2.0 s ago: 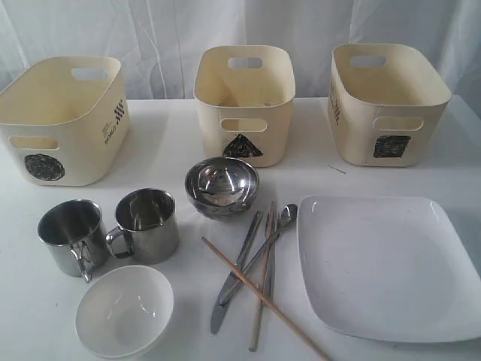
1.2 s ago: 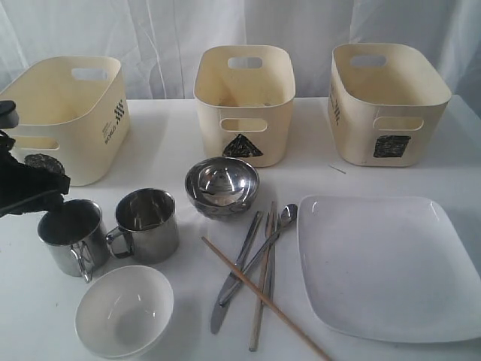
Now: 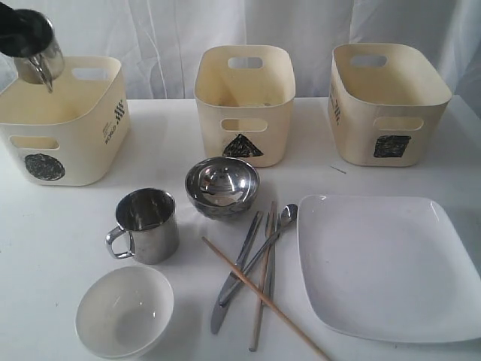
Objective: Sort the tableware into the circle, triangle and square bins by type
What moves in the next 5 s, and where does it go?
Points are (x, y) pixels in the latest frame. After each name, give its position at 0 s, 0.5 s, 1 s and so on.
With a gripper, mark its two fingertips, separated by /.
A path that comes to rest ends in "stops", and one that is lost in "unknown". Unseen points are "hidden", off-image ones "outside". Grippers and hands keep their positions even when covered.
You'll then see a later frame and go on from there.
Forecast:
steel mug: (36, 49) (68, 118) (59, 121) (59, 121) hidden (59, 121) stops
steel mug: (145, 226) (145, 226) (145, 226) (145, 226) (145, 226) (145, 226) (87, 104) (44, 54) (56, 83) (54, 87) (52, 92)
robot's left gripper: outside (59, 46)/(84, 46) outside (60, 91)/(91, 95) (102, 119)/(141, 128) (124, 150)/(159, 158) (65, 8)/(76, 10) outside (49, 12)/(57, 13) outside (45, 61)/(76, 68)

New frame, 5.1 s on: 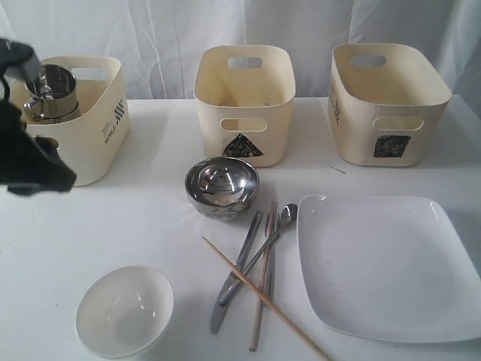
white bowl: (125, 311) (125, 311) (125, 311) (123, 301) (98, 218) (39, 61) (50, 97) (62, 132) (63, 137) stops
robot's left gripper: (46, 109)/(83, 119) (68, 209)/(112, 214) (82, 222)/(124, 230) (96, 241)/(132, 248) (84, 124)/(90, 126) outside (39, 37)/(45, 38) (29, 33)/(61, 37) (153, 65)/(186, 69) (186, 108)/(221, 111) (200, 130)/(233, 133)

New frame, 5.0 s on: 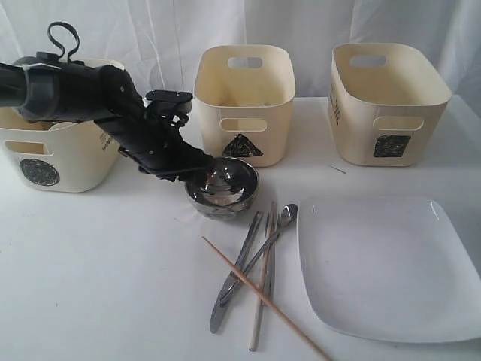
steel bowl: (222, 188) (142, 135) (62, 81) (53, 94) (55, 119) (54, 136) stops
robot's left gripper: (200, 130)/(233, 133) (195, 109)/(207, 115) (23, 1)/(40, 3) (24, 31)/(39, 32) (28, 41)/(54, 40) outside outside outside outside outside outside

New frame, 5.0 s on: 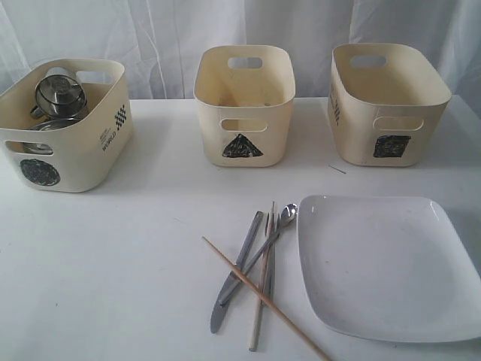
robot's right gripper: outside outside outside outside (346, 123)/(346, 123) (428, 77)/(428, 77) outside (472, 20)/(472, 20) outside (437, 242)/(437, 242) (270, 274)/(288, 247)

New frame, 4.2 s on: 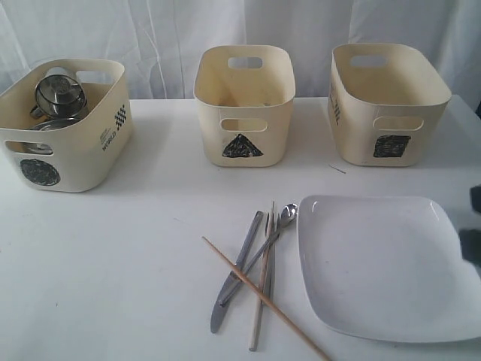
wooden chopstick: (268, 301) (268, 301) (268, 301) (267, 301) (262, 305) (266, 299) (274, 198) (282, 98) (276, 45) (259, 82) (247, 109)
robot's right gripper: outside (349, 258)/(363, 239) (233, 261)/(251, 237) (208, 277)/(224, 253) (205, 282)/(220, 260) (207, 269)/(212, 262) (205, 133)/(210, 133) (325, 5)/(329, 8) outside (274, 18)/(293, 27) (276, 116)/(301, 116)

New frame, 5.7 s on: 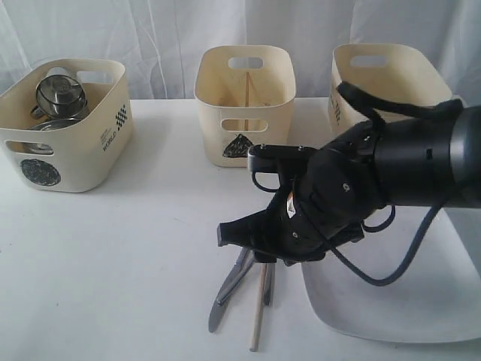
wooden chopstick: (247, 109) (247, 109) (247, 109) (247, 109) (247, 109) (247, 109) (247, 109) (237, 114) stops
long steel spoon: (259, 251) (259, 251) (259, 251) (268, 257) (274, 245) (272, 159) (290, 49) (265, 102) (258, 124) (259, 128) (259, 128)
robot's right gripper: (255, 255)/(283, 254) (248, 259)/(270, 263) (255, 249)/(275, 252) (264, 254)/(274, 255) (270, 240)/(273, 241) (259, 170)/(262, 170) (294, 27)/(296, 29) (250, 44)/(263, 49) (255, 120)/(274, 116) (259, 254)/(279, 244) (255, 245)/(273, 235)

